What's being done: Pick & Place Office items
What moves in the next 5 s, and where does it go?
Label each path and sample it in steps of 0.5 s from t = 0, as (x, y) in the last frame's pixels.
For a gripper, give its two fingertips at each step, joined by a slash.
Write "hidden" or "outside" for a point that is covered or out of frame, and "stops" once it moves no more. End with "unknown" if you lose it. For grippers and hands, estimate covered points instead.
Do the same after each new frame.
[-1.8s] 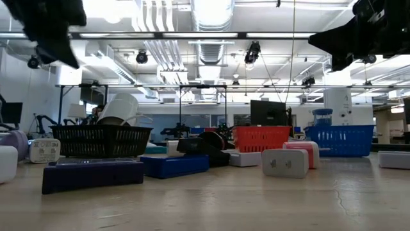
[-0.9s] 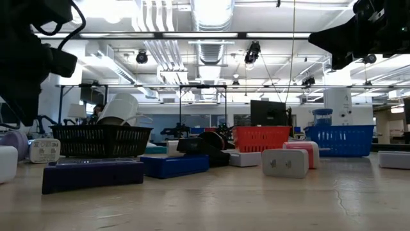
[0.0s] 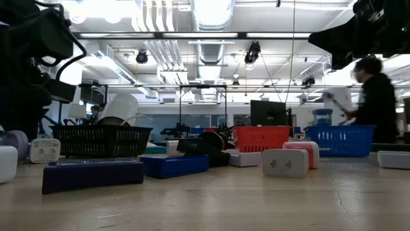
small dark gray block: hidden hidden (47, 97) (67, 49) (75, 9) (77, 11) (86, 22) (95, 33) (101, 52) (104, 85) (105, 112)
robot's left gripper: (28, 155)/(32, 157) (29, 157)/(30, 158) (31, 128)/(30, 127) (83, 49)/(77, 42) outside (103, 4)/outside (104, 32)/(98, 27) (104, 47)/(98, 43) (106, 42)/(106, 38) (105, 96)/(105, 96) (105, 125)/(104, 126)

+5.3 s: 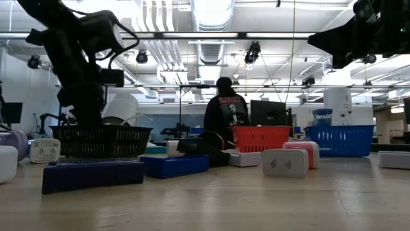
robot's left gripper: (105, 138)/(104, 140) (102, 149)/(102, 151) (102, 149)/(102, 152) (128, 100)/(126, 100) (154, 2)/outside (143, 62)/(143, 62) (141, 67)/(140, 66) (150, 69)/(150, 69) (190, 94)/(190, 91) (225, 118)/(228, 111) (220, 146)/(220, 146)

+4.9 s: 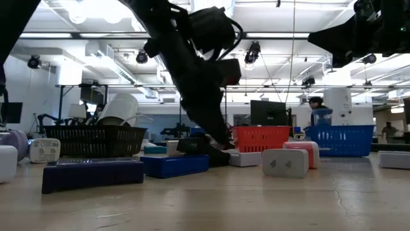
hourglass with black caps: (206, 142) (199, 142) (199, 142) (198, 141) (196, 138) (195, 135) (175, 102) (144, 47) (140, 33) (163, 25) (192, 41)
robot's left gripper: (225, 144)/(226, 143) (201, 139)/(202, 139) (204, 119)/(208, 120) (190, 140)/(196, 147) (192, 145)/(195, 151) (189, 144)/(191, 149) (186, 105)/(186, 107) (145, 45)/(140, 41) (141, 41)/(132, 35) (167, 34)/(156, 26) (193, 50)/(183, 43)
robot's right gripper: (308, 38)/(308, 39) (308, 39)/(308, 40) (308, 39)/(308, 39) (308, 39)/(308, 39) (308, 39)/(308, 39) (308, 39)/(308, 39) (308, 40)/(308, 41) (314, 33)/(314, 34) (300, 13)/(294, 17) (250, 21)/(237, 21) (233, 22)/(222, 24)

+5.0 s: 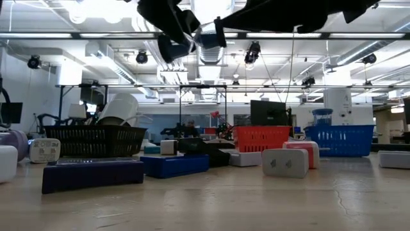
hourglass with black caps: (192, 41) (203, 49) (204, 51) (204, 50) (204, 50) (204, 49) (204, 48) (203, 47) (278, 9) hidden (316, 0)
robot's left gripper: (193, 50)/(183, 43) (202, 56)/(195, 51) (203, 57)/(196, 51) (203, 56)/(196, 50) (204, 56)/(197, 50) (204, 57)/(196, 51) (196, 52)/(185, 39) (137, 28)/(121, 16) (127, 37)/(127, 37) (122, 45)/(122, 45) (122, 45)/(122, 45)
robot's right gripper: (233, 22)/(222, 24) (231, 28)/(220, 29) (230, 38)/(222, 37) (230, 44)/(224, 43) (229, 43)/(224, 43) (229, 43)/(225, 43) (228, 42)/(224, 42) (228, 41)/(224, 41) outside outside outside

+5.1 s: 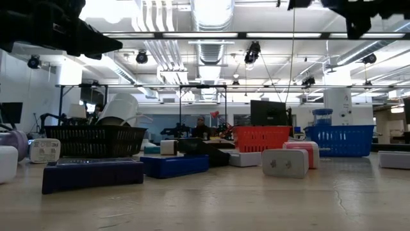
hourglass with black caps: (316, 0) (315, 26) (310, 23) (315, 28) (318, 51) (318, 87) (322, 118) (325, 130) (319, 130) stops
robot's right gripper: outside/(332, 6) (343, 18)/(329, 33) (327, 3)/(320, 18) (330, 11)/(331, 19) (327, 32)/(323, 41) (326, 69)/(320, 74) (333, 95)/(325, 99) (332, 113)/(325, 117) (321, 106)/(312, 111) (323, 99)/(315, 104) (290, 20)/(288, 32)

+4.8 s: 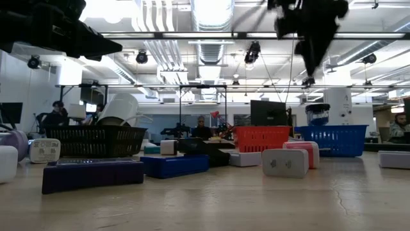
robot's left gripper: (122, 48)/(121, 48) (122, 48)/(121, 48) (122, 48)/(121, 48) (122, 50)/(122, 50) (123, 52)/(123, 52) (124, 50)/(123, 50) (133, 26)/(133, 26) (197, 57)/(197, 56) (215, 102)/(217, 101) (204, 120)/(214, 111) (198, 151)/(210, 152)
robot's right gripper: (317, 63)/(311, 73) outside outside/(326, 1) (328, 17)/(327, 19) (329, 28)/(327, 29) (328, 32)/(326, 34) (328, 32)/(326, 34) (328, 32)/(326, 34) (326, 43)/(325, 44) stops

